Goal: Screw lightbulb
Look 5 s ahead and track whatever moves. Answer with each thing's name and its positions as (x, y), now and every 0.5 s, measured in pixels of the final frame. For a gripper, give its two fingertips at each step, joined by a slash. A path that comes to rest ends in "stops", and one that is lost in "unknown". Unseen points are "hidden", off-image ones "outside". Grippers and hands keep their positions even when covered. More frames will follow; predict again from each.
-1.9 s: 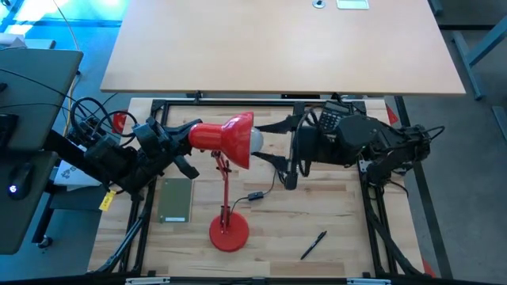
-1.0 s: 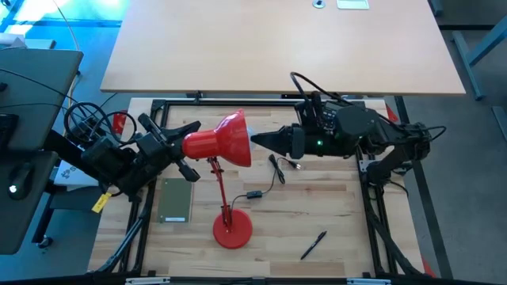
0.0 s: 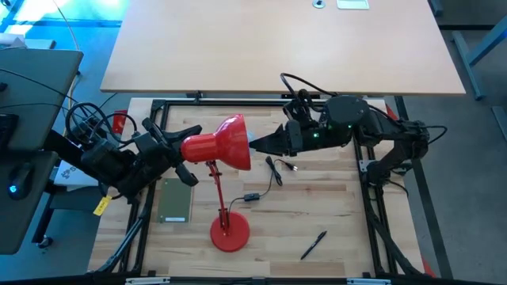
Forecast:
robot's left gripper: (201, 126)/(201, 126) (202, 126)/(202, 126) (203, 127)/(203, 127) (202, 128)/(202, 128) (199, 126)/(199, 126) (193, 134)/(193, 134) (184, 159)/(184, 159) (209, 226)/(209, 226) (248, 257)/(248, 257) (251, 242)/(251, 242) (241, 237)/(241, 237)
robot's right gripper: (248, 145)/(250, 147) (240, 144)/(241, 146) (236, 135)/(237, 136) (238, 141)/(238, 139) (250, 142)/(251, 138) (270, 151)/(270, 139) (290, 186)/(290, 166) (293, 195)/(292, 174) (286, 180)/(293, 164) (284, 184)/(291, 167) (284, 186)/(291, 169)

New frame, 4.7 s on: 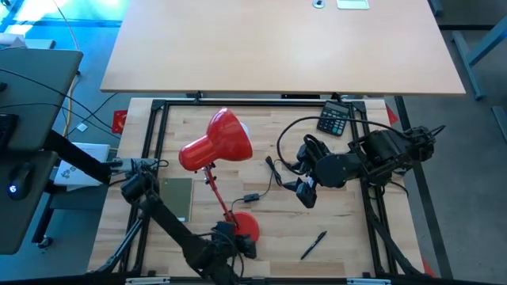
red desk lamp: (224, 171) (223, 168) (222, 164) stops
white light bulb: (235, 136) (234, 133) (234, 128) (237, 130) (237, 130) (236, 128) (232, 126) (230, 127) (230, 122) (231, 127) (231, 126)
robot's left gripper: (249, 236)/(249, 236) (240, 234)/(240, 234) (232, 227)/(232, 227) (218, 240)/(218, 240) (209, 238)/(209, 238) (213, 190)/(213, 190) (214, 163)/(214, 163) (200, 168)/(200, 168) (223, 220)/(223, 220) (265, 261)/(265, 261) (244, 256)/(244, 256)
robot's right gripper: (284, 185)/(291, 168) (283, 185)/(291, 170) (282, 185)/(291, 170) (278, 186)/(285, 170) (281, 174)/(282, 150) (281, 120)/(277, 101) (268, 98)/(267, 76) (261, 126)/(260, 103) (271, 135)/(267, 113) (271, 130)/(268, 108) (270, 135)/(270, 111)

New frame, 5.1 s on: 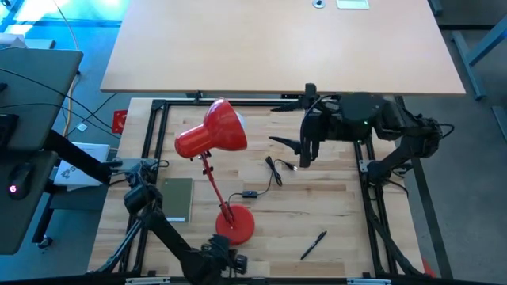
red desk lamp: (221, 161) (220, 153) (222, 149) stops
white light bulb: (231, 126) (232, 116) (240, 115) stops
robot's left gripper: (237, 252)/(237, 252) (232, 238)/(232, 238) (220, 229)/(220, 229) (210, 254)/(210, 254) (215, 245)/(215, 245) (209, 207)/(209, 207) (221, 177)/(221, 177) (222, 172)/(222, 172) (222, 173)/(222, 173) (221, 177)/(221, 177) (220, 181)/(220, 181)
robot's right gripper: (269, 135)/(271, 111) (272, 145)/(274, 120) (275, 154)/(276, 129) (275, 151)/(277, 126) (267, 121)/(269, 97) (280, 104)/(273, 96) (266, 97)/(264, 102) (264, 97)/(262, 102) (265, 103)/(266, 105) (267, 115)/(269, 122) (293, 105)/(297, 109)

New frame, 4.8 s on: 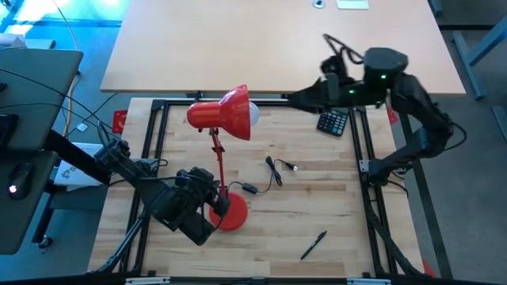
robot's left gripper: (220, 181)/(220, 181) (220, 181)/(220, 181) (218, 187)/(218, 187) (216, 191)/(216, 191) stops
robot's right gripper: (286, 96)/(286, 102) (279, 98)/(283, 98) (348, 86)/(351, 88) (329, 88)/(309, 93) (346, 85)/(319, 93) (307, 94)/(296, 102) (270, 109)/(263, 112) (261, 108)/(252, 118) (259, 106)/(250, 118) (255, 110)/(245, 122) (238, 110)/(232, 118)

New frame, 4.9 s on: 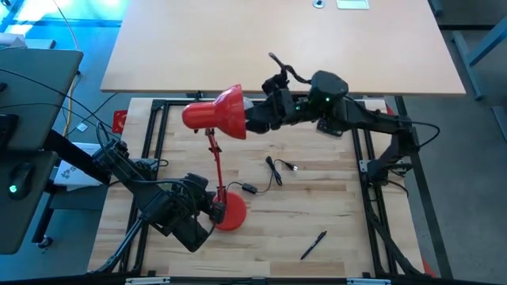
robot's left gripper: (215, 193)/(215, 193) (215, 193)/(215, 193) (215, 193)/(215, 193) (215, 193)/(215, 193) (216, 194)/(216, 194) (215, 194)/(215, 194) (215, 193)/(215, 193) (215, 193)/(215, 193) (215, 194)/(215, 194) (218, 194)/(218, 194) (221, 181)/(221, 181)
robot's right gripper: (239, 113)/(232, 121) (237, 111)/(235, 117) (250, 105)/(247, 110) (246, 112)/(243, 118) (242, 105)/(240, 112) (242, 105)/(239, 111) (239, 108)/(237, 114) (238, 105)/(235, 112) (239, 110)/(236, 111) (241, 114)/(236, 99) (239, 124)/(236, 103)

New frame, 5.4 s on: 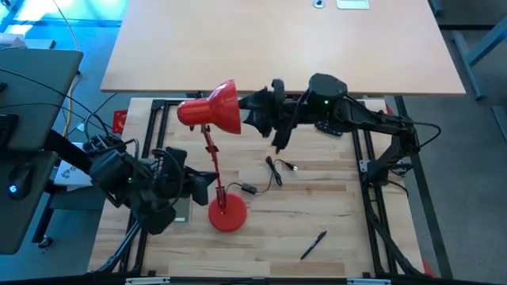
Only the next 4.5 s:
red desk lamp: (216, 144) (214, 145) (213, 146) (213, 148) (213, 150) (214, 151) (213, 155) (213, 161) (213, 170) (213, 173)
white light bulb: (233, 108) (231, 110) (230, 113) (231, 116) (231, 118) (232, 120) (232, 125) (232, 132) (234, 140) (234, 145)
robot's left gripper: (219, 173)/(219, 173) (215, 165)/(215, 165) (212, 161)/(212, 161) (212, 161)/(212, 161) (212, 161)/(212, 161) (212, 161)/(212, 161) (212, 161)/(212, 161) (212, 160)/(212, 160) (210, 163)/(210, 163) (205, 164)/(205, 164)
robot's right gripper: (233, 115)/(234, 103) (230, 111)/(231, 111) (230, 117)/(232, 116) (230, 119)/(232, 116) (231, 125)/(232, 120) (231, 126)/(232, 120) (231, 132)/(232, 121) (231, 146)/(231, 123) (233, 155)/(233, 131) (235, 140)/(234, 139)

